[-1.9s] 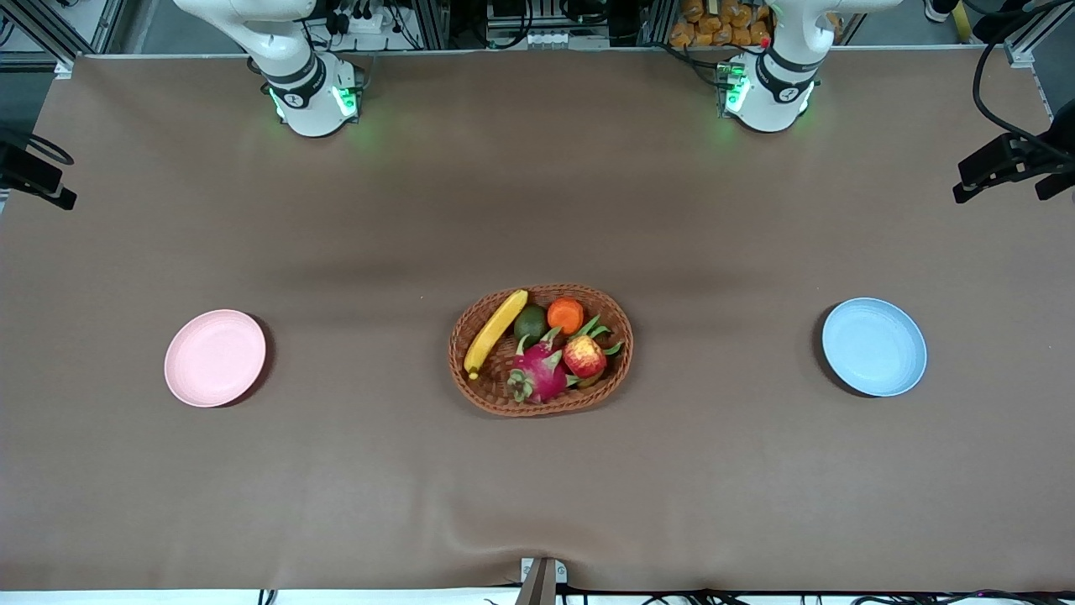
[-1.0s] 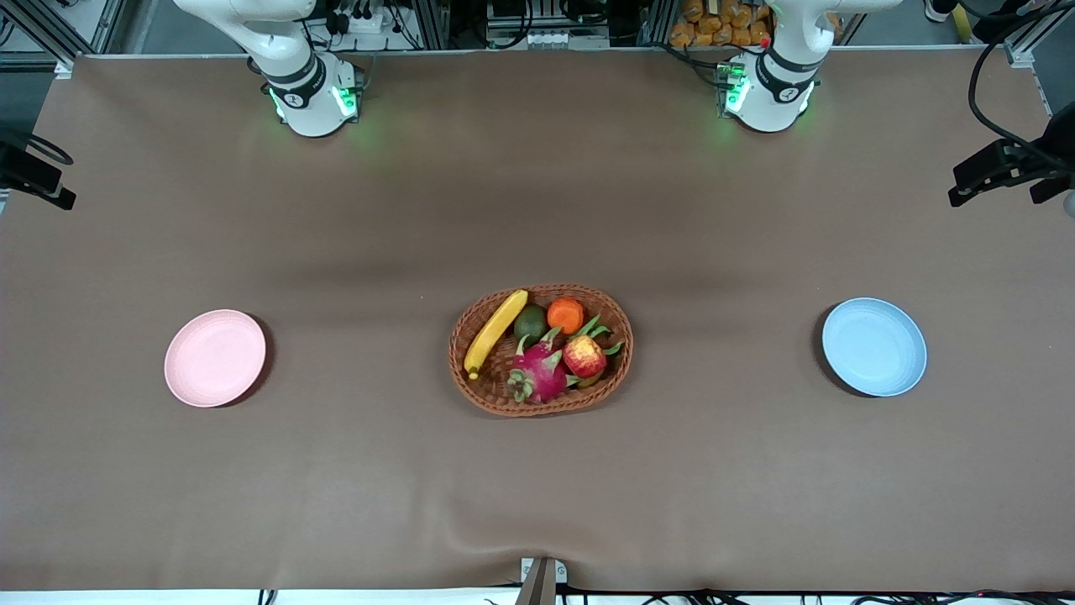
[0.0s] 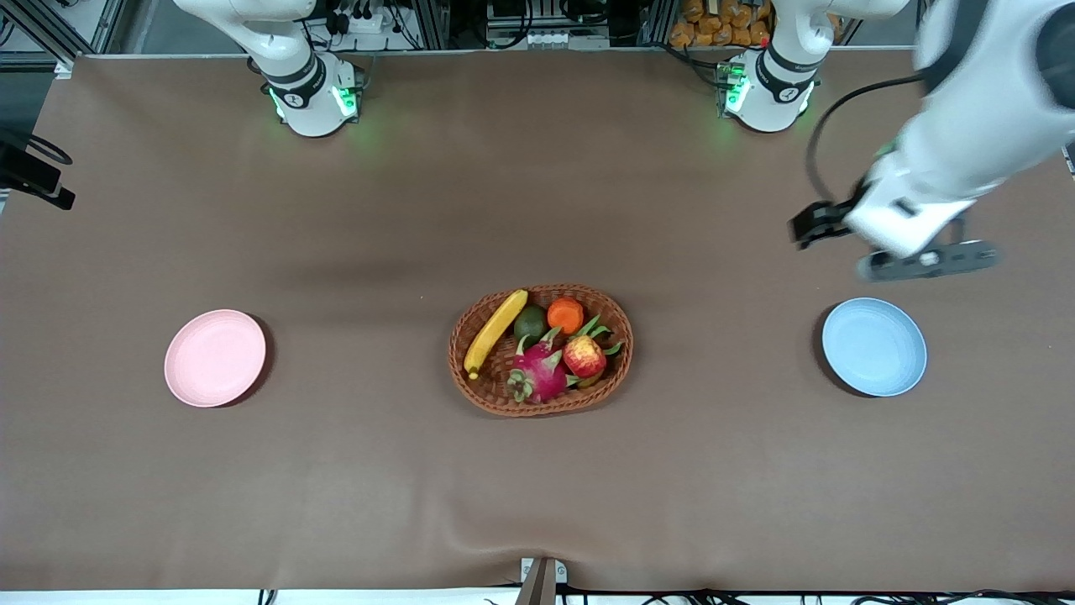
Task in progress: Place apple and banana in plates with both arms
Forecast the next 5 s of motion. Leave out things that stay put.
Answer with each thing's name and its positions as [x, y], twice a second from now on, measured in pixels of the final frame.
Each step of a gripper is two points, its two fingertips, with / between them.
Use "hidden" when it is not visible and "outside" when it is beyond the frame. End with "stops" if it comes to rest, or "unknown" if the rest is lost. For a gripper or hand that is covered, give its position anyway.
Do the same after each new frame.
red apple: [584, 356] [584, 356] [584, 356] [584, 356] hidden hidden hidden [868, 323] [880, 324] [885, 330] [883, 320]
robot's left gripper: [806, 242]/[873, 235] [673, 295]/[730, 281] [613, 360]/[660, 338] [580, 369]/[621, 343] [565, 374]/[604, 349] [573, 374]/[598, 357] [703, 356]/[733, 337] [864, 340]/[896, 325] [871, 338]/[900, 325] [875, 350]/[911, 333] [906, 355]/[955, 333]
robot's right gripper: outside/[69, 203] outside/[69, 203] outside/[69, 203] outside/[69, 203] outside/[69, 203] outside/[69, 203] [1, 200]/[74, 204] [84, 223]/[154, 218] [216, 261]/[278, 246] [322, 287]/[375, 263] [429, 283]/[479, 268]

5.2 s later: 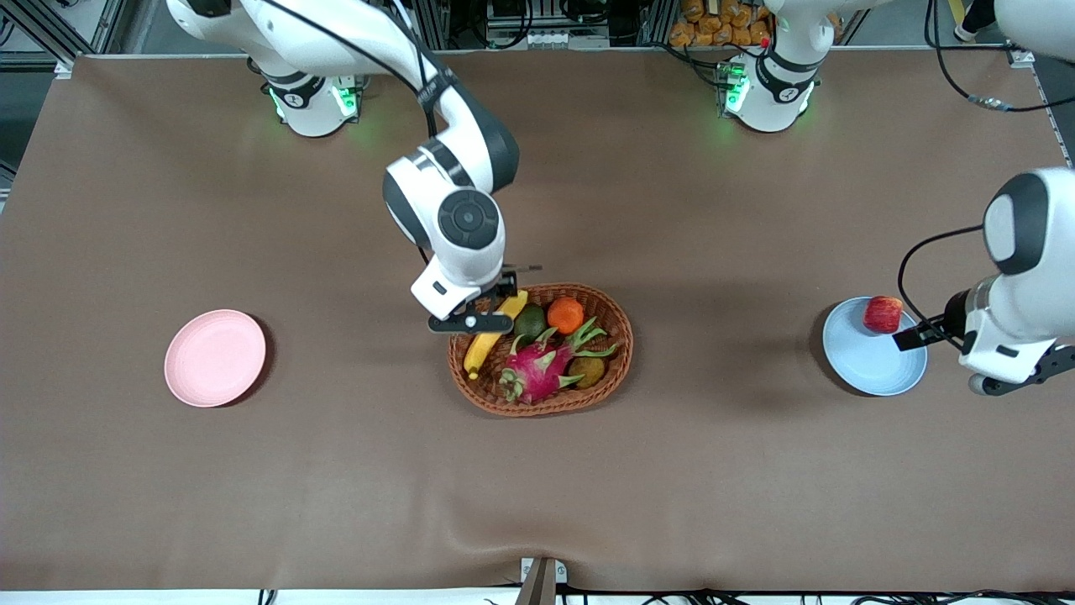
yellow banana: [494, 331] [494, 331] [494, 331] [494, 331] [494, 331] [494, 331] [493, 335] [491, 341] [488, 343] [474, 333] [384, 368]
robot's left gripper: [904, 340]/[957, 318] [930, 307]/[992, 288] [963, 257]/[1035, 244] [937, 251]/[1009, 241] [943, 247]/[1015, 237] [946, 243]/[1019, 232] [956, 230]/[1030, 219] stops
robot's right gripper: [445, 297]/[495, 296] [473, 305]/[519, 320] [492, 293]/[533, 311] [495, 292]/[524, 305] [494, 292]/[523, 306] [501, 287]/[529, 301] [507, 291]/[523, 300] [507, 295]/[521, 302] [508, 297]/[521, 304] [503, 276]/[517, 283] [407, 307]/[423, 315]

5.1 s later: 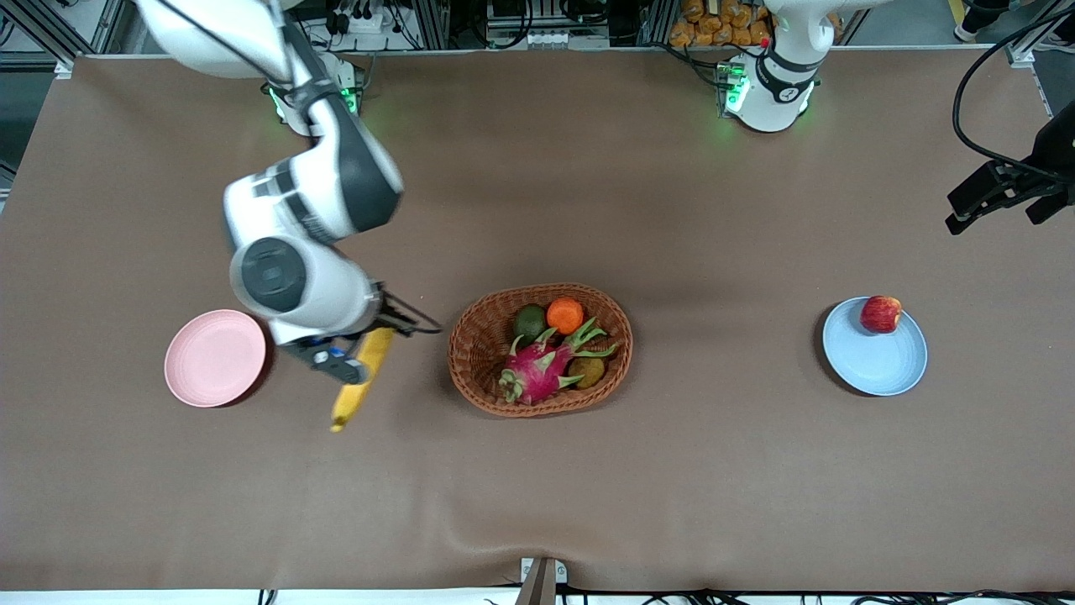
yellow banana: [363, 376] [278, 378] [225, 375] [204, 369] [230, 357] [238, 353] stops
robot's left gripper: [954, 229]/[1028, 218] [953, 229]/[1027, 218] [950, 229]/[1024, 218] [946, 229]/[1019, 219] [945, 229]/[1019, 219] [945, 229]/[1019, 220] [945, 229]/[1019, 220] [945, 229]/[1019, 220] [945, 229]/[1019, 220] [943, 227]/[1018, 221] [932, 226]/[1005, 223]
robot's right gripper: [385, 313]/[400, 320] [290, 312]/[306, 318] [215, 309]/[230, 313] [193, 315]/[207, 317] [196, 315]/[217, 319] [166, 318]/[212, 325] [107, 303]/[165, 305] [66, 234]/[134, 230] [49, 191]/[118, 190] [39, 194]/[103, 196] [41, 198]/[106, 199]

